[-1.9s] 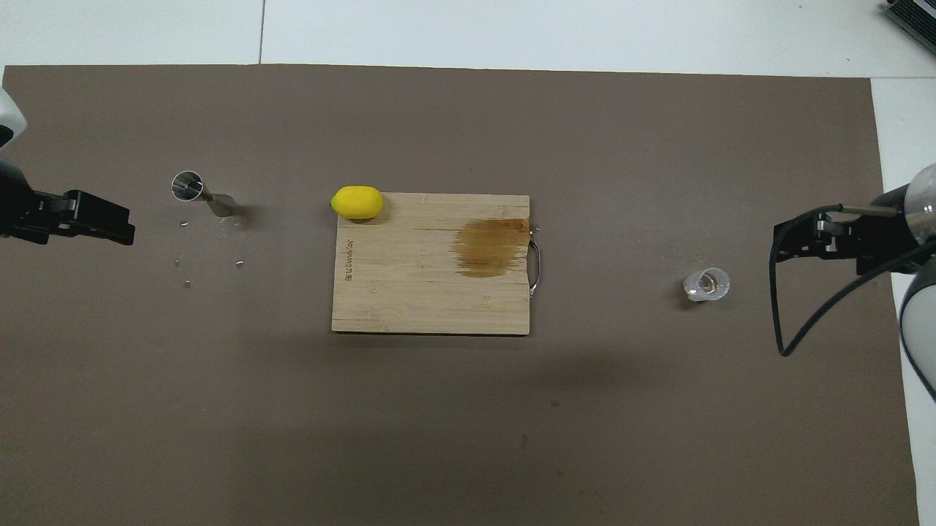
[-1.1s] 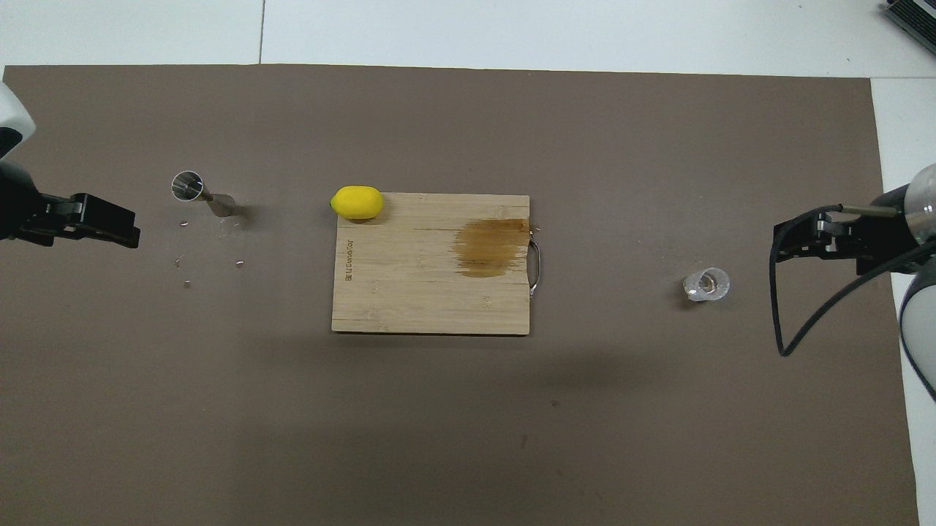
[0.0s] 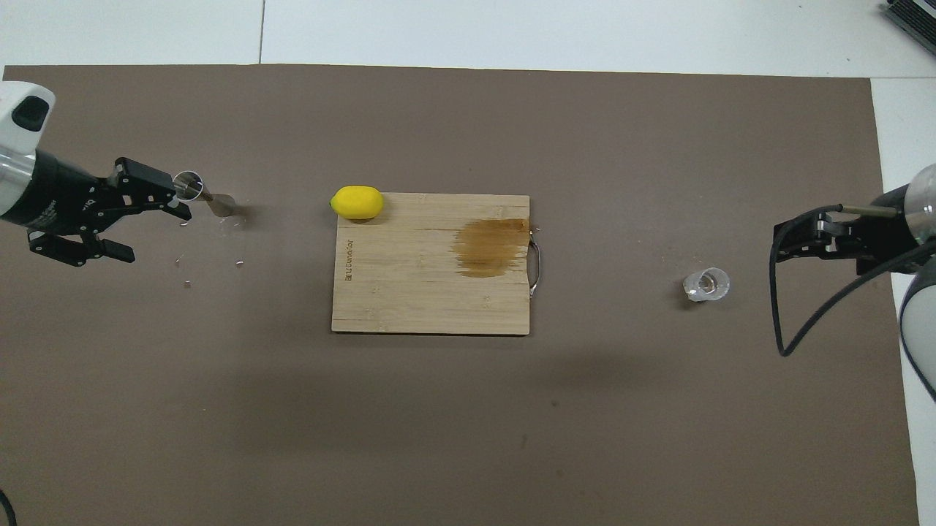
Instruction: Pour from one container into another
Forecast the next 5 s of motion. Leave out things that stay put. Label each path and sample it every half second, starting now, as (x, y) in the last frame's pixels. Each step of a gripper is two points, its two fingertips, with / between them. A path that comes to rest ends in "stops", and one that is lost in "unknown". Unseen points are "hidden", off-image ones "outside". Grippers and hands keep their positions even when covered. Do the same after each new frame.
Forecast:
robot's left gripper: (188, 215)/(135, 254) (129, 175)/(109, 240) (132, 173)/(144, 231) (132, 176)/(157, 223) (146, 178)/(174, 223) (159, 178)/(188, 223) (171, 178)/(200, 220) (177, 175)/(205, 214) (177, 175)/(205, 212) (179, 173)/(207, 208) (186, 177)/(206, 201)

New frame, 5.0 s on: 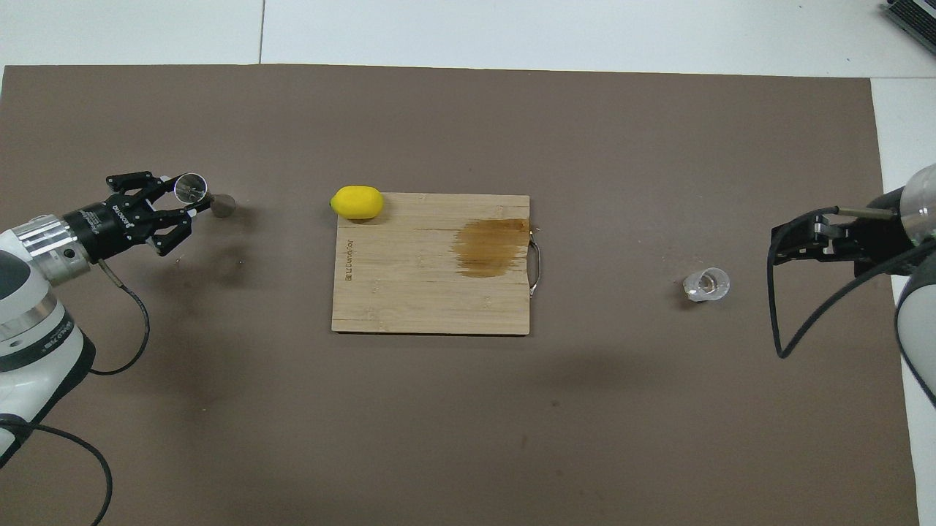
metal jigger: (205, 196) (223, 196) (265, 197) (350, 200) (431, 207) (481, 220) (499, 227) (501, 236) (501, 242) stops
robot's left gripper: (187, 177)/(206, 200) (196, 178)/(212, 199) (240, 173)/(252, 198) (325, 172)/(336, 201) (427, 189)/(444, 215) (476, 203)/(493, 227) (495, 212)/(512, 236) (496, 220)/(512, 244) (495, 225)/(511, 249) (486, 217)/(512, 260) (487, 209)/(517, 259)
robot's right gripper: (855, 268)/(775, 256) (856, 268)/(776, 256) (856, 268)/(777, 256) (857, 268)/(778, 256) (845, 262)/(773, 236) (841, 273)/(789, 220) (800, 261)/(770, 204) (767, 262)/(750, 209) (749, 282)/(738, 232) (740, 301)/(727, 252) (729, 309)/(718, 261)

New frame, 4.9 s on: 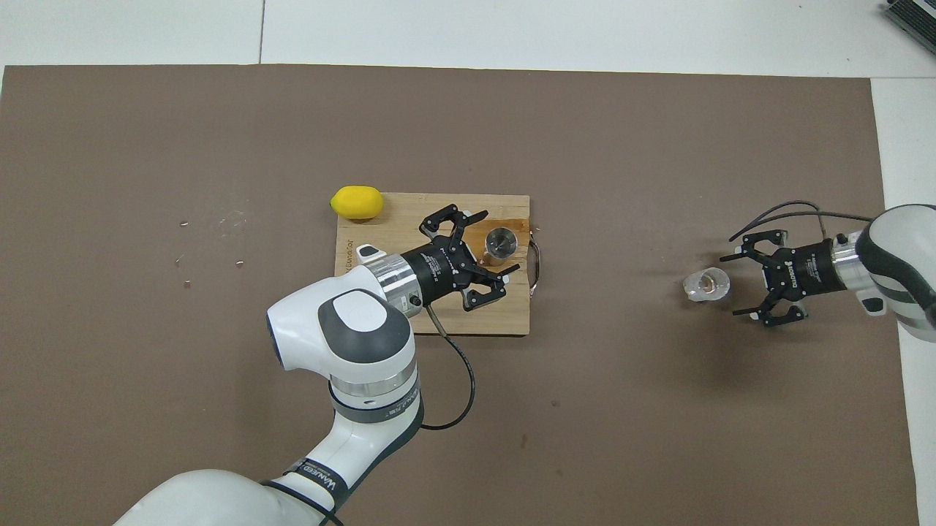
small clear glass: (706, 285) (706, 285) (706, 288) (704, 284) (678, 264) (638, 238) (592, 222) (555, 216) (539, 217) (532, 223) (527, 229)
robot's left gripper: (486, 213)/(515, 261) (496, 201)/(520, 258) (461, 186)/(461, 250) (415, 177)/(385, 230) (316, 182)/(272, 224) (198, 196)/(143, 224) (139, 229)/(71, 238) (140, 249)/(59, 246) stops
robot's right gripper: (733, 309)/(721, 261) (714, 311)/(704, 263) (706, 311)/(698, 273) (701, 301)/(696, 274) (679, 280)/(676, 253) (634, 251)/(634, 223) (589, 242)/(591, 213) (558, 237)/(559, 207) (549, 235)/(546, 204) (549, 236)/(543, 206) (545, 239)/(537, 210)

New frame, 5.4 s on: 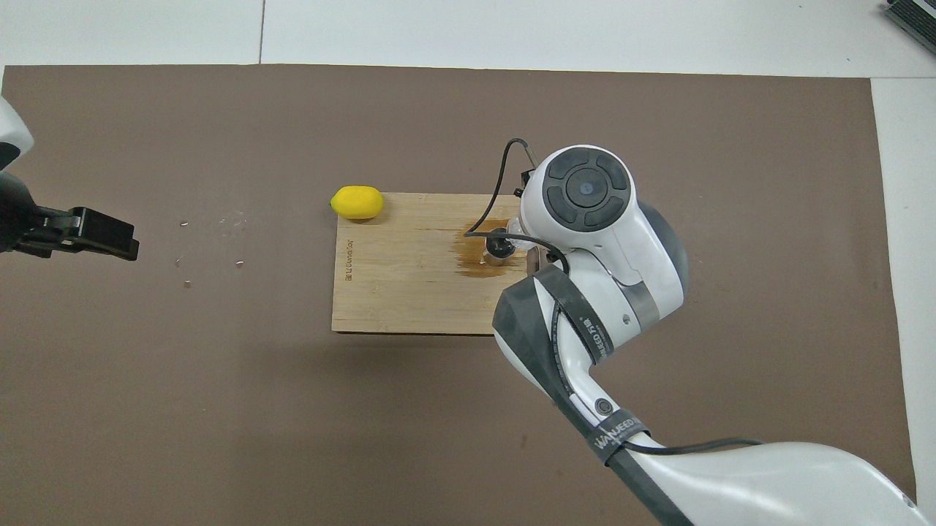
small clear glass: (522, 231) hidden hidden hidden hidden hidden (538, 227) (575, 213) (635, 224) (678, 248) (693, 263)
robot's right gripper: (546, 239)/(536, 210) (546, 241)/(535, 213) (551, 239)/(539, 210) (546, 242)/(533, 214) (542, 243)/(528, 215) (547, 241)/(534, 212) (559, 238)/(549, 208) (584, 231)/(579, 201) (639, 240)/(636, 212) (678, 264)/(674, 238) (689, 281)/(685, 255)

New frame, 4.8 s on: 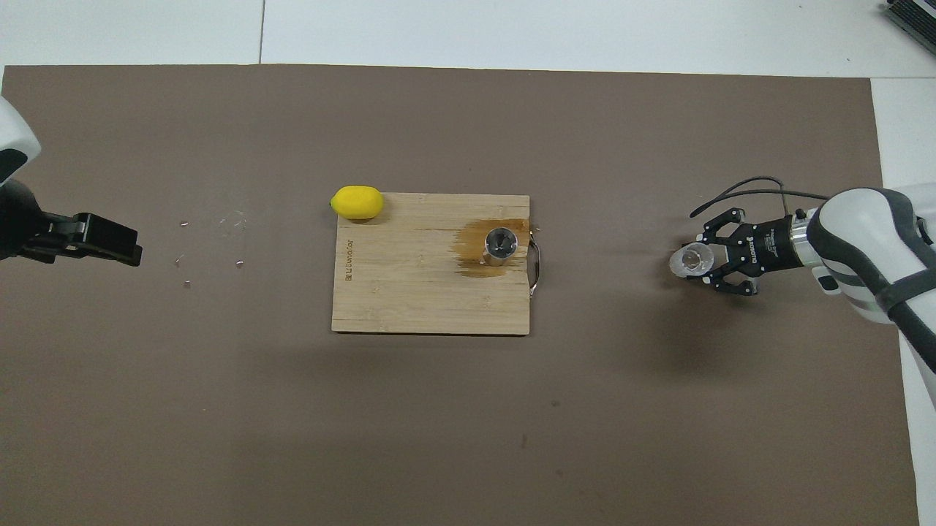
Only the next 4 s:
robot's right gripper: (689, 275)/(685, 249) (693, 286)/(687, 251) (738, 296)/(724, 248) (754, 299)/(717, 256) (709, 292)/(654, 269) (776, 269)/(708, 255) (846, 252)/(768, 237) (846, 255)/(768, 244) (844, 258)/(766, 247)

